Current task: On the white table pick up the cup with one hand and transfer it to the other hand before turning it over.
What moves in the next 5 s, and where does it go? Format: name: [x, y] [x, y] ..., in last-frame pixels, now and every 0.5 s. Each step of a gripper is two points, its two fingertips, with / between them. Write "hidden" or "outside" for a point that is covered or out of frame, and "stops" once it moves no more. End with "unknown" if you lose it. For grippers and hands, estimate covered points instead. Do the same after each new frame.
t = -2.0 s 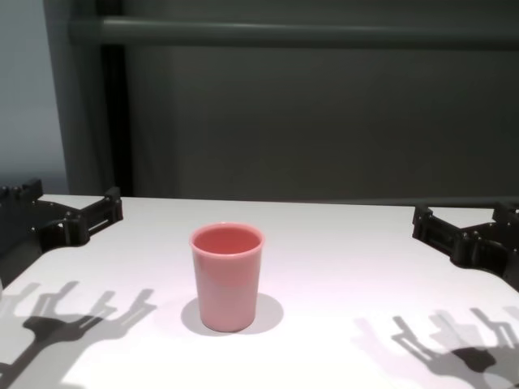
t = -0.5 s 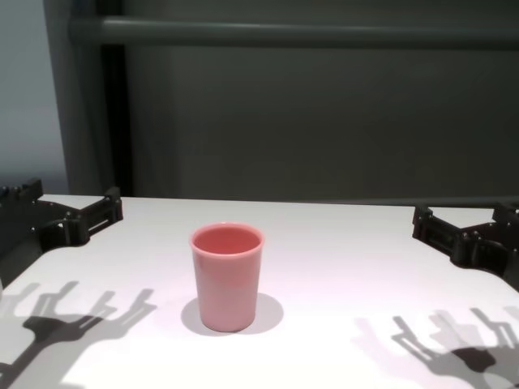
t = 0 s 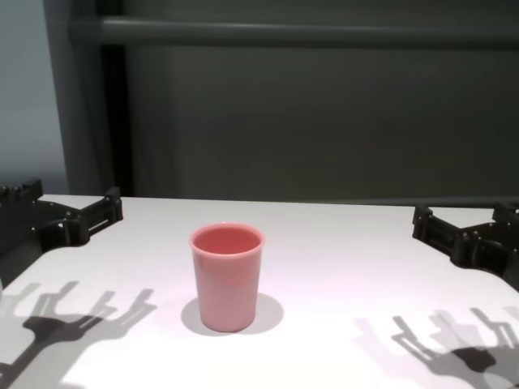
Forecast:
robot's left gripper: [35, 193]/[105, 197] [35, 193]/[105, 197] [35, 193]/[105, 197] [35, 193]/[105, 197] [35, 193]/[105, 197] [35, 193]/[106, 197] [47, 182]/[116, 191] [66, 147]/[130, 173] [91, 109]/[143, 162] [119, 99]/[154, 169] [136, 104]/[157, 182]

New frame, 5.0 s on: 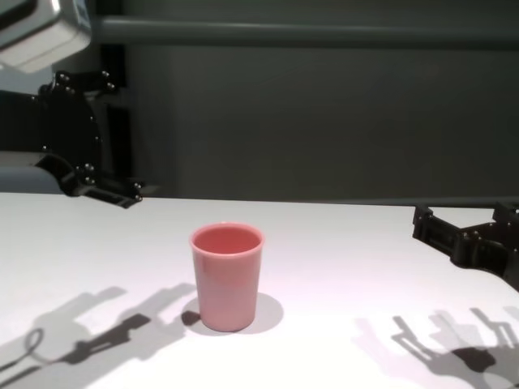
pink plastic cup: [227, 277] [227, 277] [227, 277] [227, 277] [227, 277] [227, 277] [227, 277] [227, 277] [233, 278] [240, 276] [240, 254]
robot's left gripper: [135, 103]/[157, 180] [148, 122]/[155, 204] [155, 156]/[146, 240] [175, 192]/[148, 274] [205, 217]/[169, 295] [226, 235]/[185, 309] [239, 246]/[197, 318] [248, 263]/[210, 324] [248, 283]/[224, 322] [244, 294]/[233, 314] [246, 269]/[240, 286]

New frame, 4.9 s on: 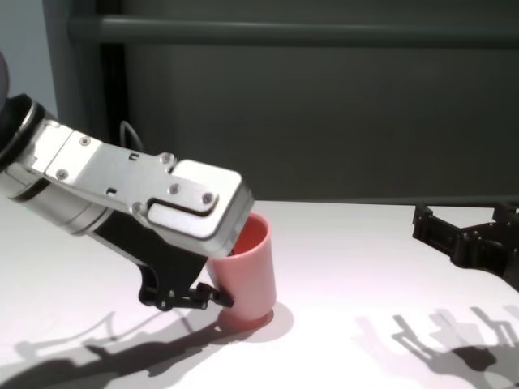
pink plastic cup: [241, 267] [236, 203] [242, 152] [253, 104] [271, 73] [287, 62] [301, 56] [319, 47] [337, 37] [341, 40] [345, 42]
robot's left gripper: [245, 278]/[239, 294] [246, 224]/[244, 240] [248, 162]/[251, 177] [255, 108]/[262, 120] [270, 76]/[279, 85] [285, 61]/[295, 67] [296, 56]/[307, 60] [314, 43]/[325, 46] [333, 36]/[344, 38] [340, 37]/[351, 39] [343, 40]/[354, 42]

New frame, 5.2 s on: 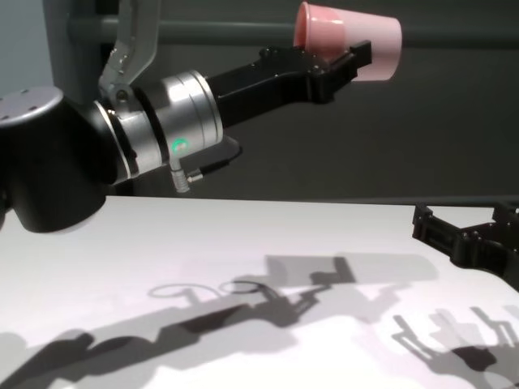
pink plastic cup: [347, 43] [346, 42] [349, 43] [353, 27] stops
robot's left gripper: [343, 40]/[354, 42] [343, 40]/[353, 42] [346, 35]/[357, 37] [350, 25]/[361, 26] stops
robot's right gripper: [419, 210]/[496, 206] [419, 210]/[496, 206] [419, 210]/[496, 206] [419, 210]/[496, 206] [418, 210]/[494, 206] [399, 194]/[472, 190] [398, 132]/[461, 148] [449, 56]/[483, 107] [467, 15]/[475, 83] outside/[446, 62] outside/[421, 57]

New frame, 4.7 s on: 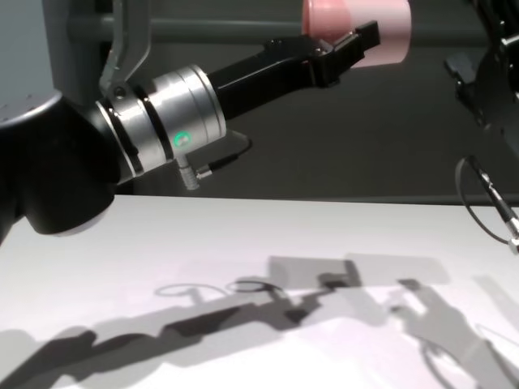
robot's right gripper: outside/[436, 58] outside/[411, 57] outside/[395, 55] outside/[393, 54] outside/[392, 57] outside/[384, 60] outside/[374, 56] outside/[368, 54] outside/[364, 56] outside/[360, 56] outside/[359, 55]

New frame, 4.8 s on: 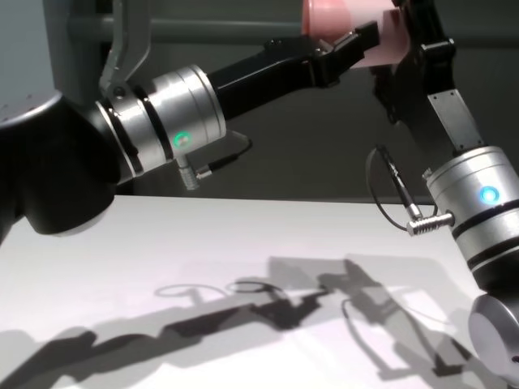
robot's left gripper: [350, 23]/[360, 24] [350, 23]/[360, 24] [350, 23]/[360, 23] [350, 23]/[360, 23] [349, 23]/[361, 23] [346, 23]/[368, 23] [335, 24]/[376, 24] [319, 30]/[368, 32] [288, 39]/[339, 45] [231, 57]/[283, 63] [150, 80]/[207, 82]

